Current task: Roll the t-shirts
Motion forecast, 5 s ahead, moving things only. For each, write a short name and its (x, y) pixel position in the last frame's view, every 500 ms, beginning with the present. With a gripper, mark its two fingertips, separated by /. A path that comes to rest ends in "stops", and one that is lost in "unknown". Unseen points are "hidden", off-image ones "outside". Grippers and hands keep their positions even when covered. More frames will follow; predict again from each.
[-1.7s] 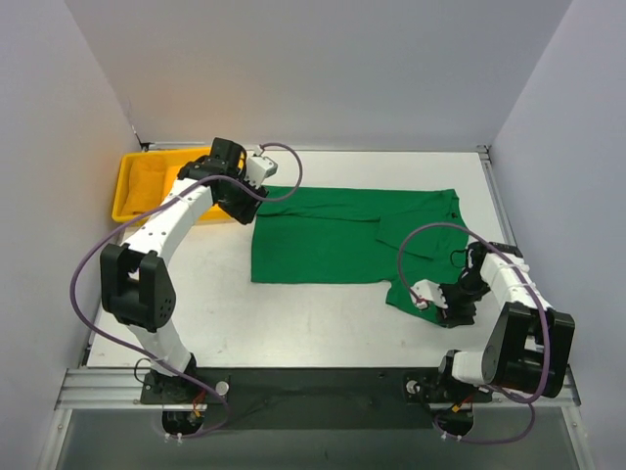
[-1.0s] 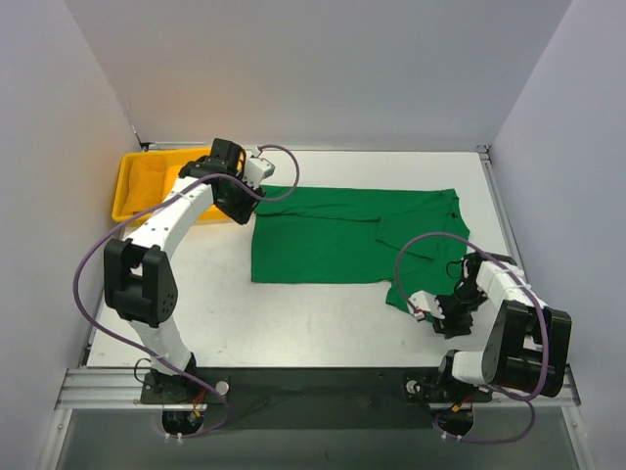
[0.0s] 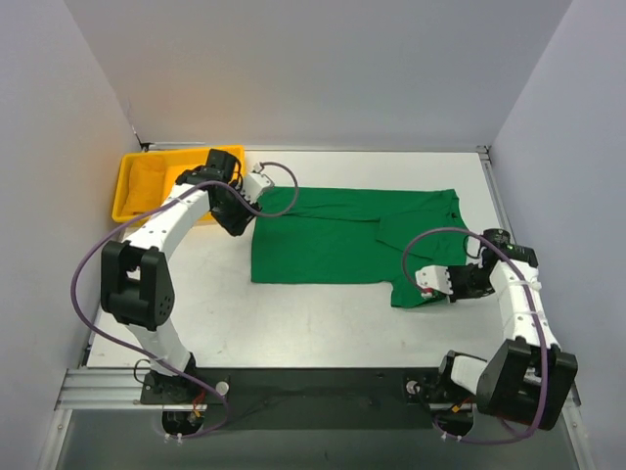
green t-shirt: (363, 240) (363, 240) (363, 240) (363, 240) (363, 240) (363, 239) (365, 228) (363, 223) (361, 219) stops
robot's left gripper: (231, 220)/(243, 233) (247, 254)/(250, 271) (258, 266)/(259, 279) (259, 269)/(260, 280) (258, 271)/(259, 284) (257, 275)/(257, 275) (259, 239)/(259, 239) (259, 217)/(259, 217) (258, 213)/(258, 213) (252, 198)/(257, 204) (253, 211)/(257, 216)
robot's right gripper: (448, 291)/(447, 288) (433, 292)/(433, 289) (436, 282)/(438, 280) (441, 283)/(442, 280) (442, 283)/(443, 280) (449, 281)/(451, 279) (458, 239)/(461, 237) (459, 206)/(461, 205) (445, 197)/(447, 195) (442, 191)/(454, 182) (450, 215)/(456, 210)

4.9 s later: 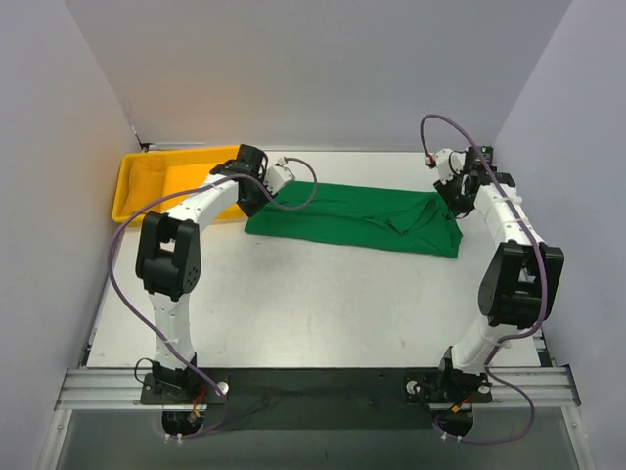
green t-shirt: (359, 217) (354, 221) (349, 225) (343, 234) (338, 243) stops
robot's left gripper: (252, 209)/(256, 214) (256, 223)/(260, 227) (247, 242)/(250, 246) (237, 270)/(240, 274) (237, 270)/(240, 274) (237, 270)/(240, 274) (237, 269)/(240, 273) (237, 269)/(240, 274) (243, 258)/(247, 262) stops
robot's right gripper: (451, 210)/(458, 205) (441, 241)/(444, 239) (441, 251)/(443, 248) (446, 244)/(455, 236) (441, 268)/(449, 260) (440, 268)/(447, 260) (448, 266)/(450, 264) (452, 251)/(458, 244) (408, 238)/(412, 233) (413, 234)/(416, 230) (399, 205)/(403, 202)

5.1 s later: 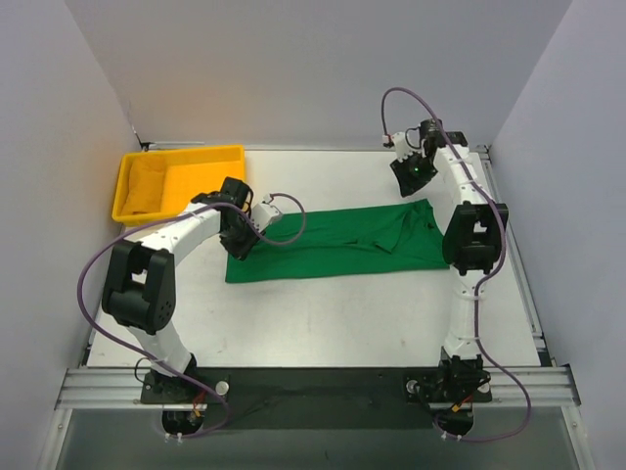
robot's left gripper: (242, 255)/(245, 259) (241, 255)/(245, 259) (240, 255)/(244, 259) (240, 256)/(244, 260) (240, 255)/(244, 259) (240, 256)/(244, 260) (238, 256)/(241, 260) (238, 256)/(241, 260) (237, 258)/(241, 262) (240, 262)/(241, 263) (243, 273)/(243, 273)
robot's right gripper: (402, 197)/(406, 193) (402, 247)/(406, 239) (403, 247)/(406, 240) (381, 194)/(387, 187) (390, 246)/(400, 238) (388, 248)/(397, 240) (385, 246)/(389, 243) (375, 228)/(378, 224) (365, 219)/(372, 207) (399, 224)/(408, 219) (406, 227)/(408, 226)

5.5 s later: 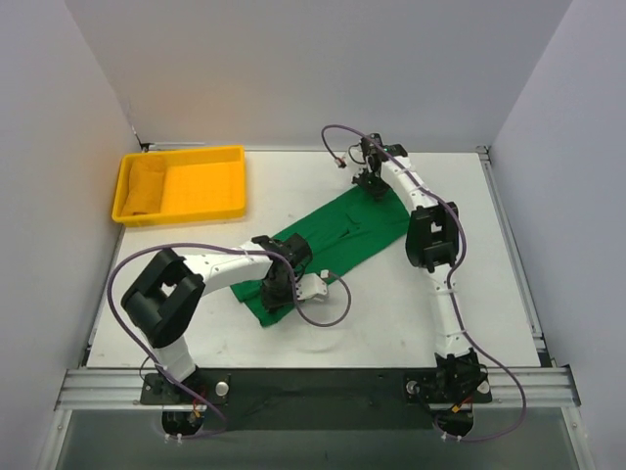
green t-shirt: (327, 247) (329, 247) (324, 252) (324, 251) (334, 251) (340, 251) (340, 251) (340, 251) (343, 249) (345, 242) (345, 236)
robot's left gripper: (273, 311)/(273, 311) (274, 296)/(274, 296) (269, 307)/(269, 307) (320, 324)/(320, 324) (343, 291)/(345, 299) (269, 324)/(287, 325) (285, 338)/(300, 331) (297, 341)/(298, 340) (300, 334)/(300, 334) (311, 313)/(311, 313) (309, 297)/(309, 297)
robot's right gripper: (377, 200)/(379, 197) (397, 197)/(400, 195) (387, 222)/(389, 221) (371, 201)/(373, 200) (392, 190)/(405, 186) (377, 323)/(398, 332) (369, 340)/(386, 352) (370, 339)/(373, 341) (373, 340)/(376, 342) (380, 316)/(382, 319) (382, 298)/(384, 301)

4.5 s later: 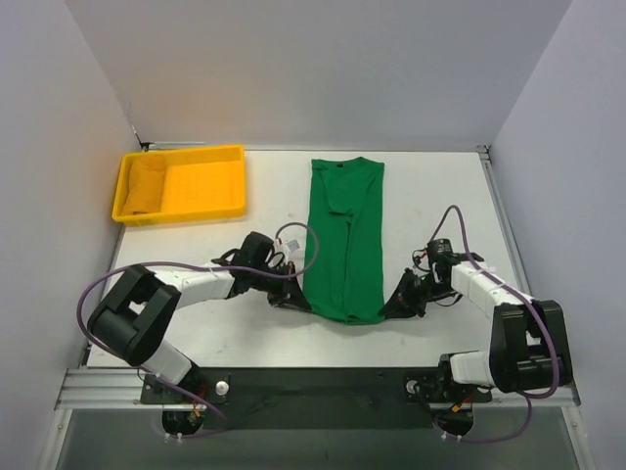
robot's left gripper: (310, 308)/(310, 308) (308, 298)/(308, 298) (305, 289)/(310, 287) (303, 282)/(311, 296) (311, 299)/(312, 325) (315, 305)/(315, 309) (323, 297)/(323, 298) (320, 305)/(320, 305) (316, 298)/(317, 302) (319, 285)/(323, 319) (319, 298)/(321, 328)
robot's right gripper: (380, 313)/(382, 316) (382, 297)/(384, 299) (378, 286)/(387, 295) (384, 280)/(398, 266) (378, 322)/(380, 291) (373, 323)/(375, 291) (367, 325)/(369, 293) (357, 314)/(363, 283) (359, 305)/(359, 300) (361, 308)/(362, 304) (362, 308)/(363, 304)

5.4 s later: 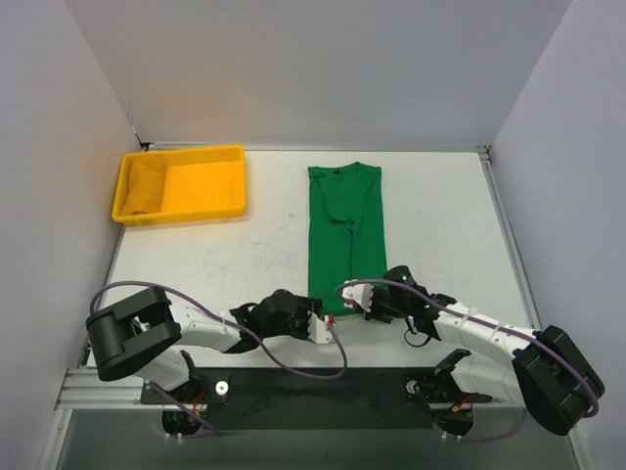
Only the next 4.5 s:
robot's left gripper: (321, 302)/(321, 321) (322, 305)/(322, 306) (317, 295)/(317, 296) (318, 280)/(318, 281) (317, 281)/(317, 282) (298, 273)/(303, 284) (322, 276)/(324, 310) (333, 266)/(335, 294) (337, 281)/(336, 288) (339, 285)/(338, 288)
robot's right gripper: (363, 308)/(363, 304) (363, 308)/(363, 304) (364, 298)/(365, 295) (365, 289)/(366, 287) (365, 284)/(365, 283) (365, 282)/(365, 281) (364, 282)/(365, 281) (364, 281)/(365, 281) (362, 280)/(366, 280) (390, 261)/(397, 247)

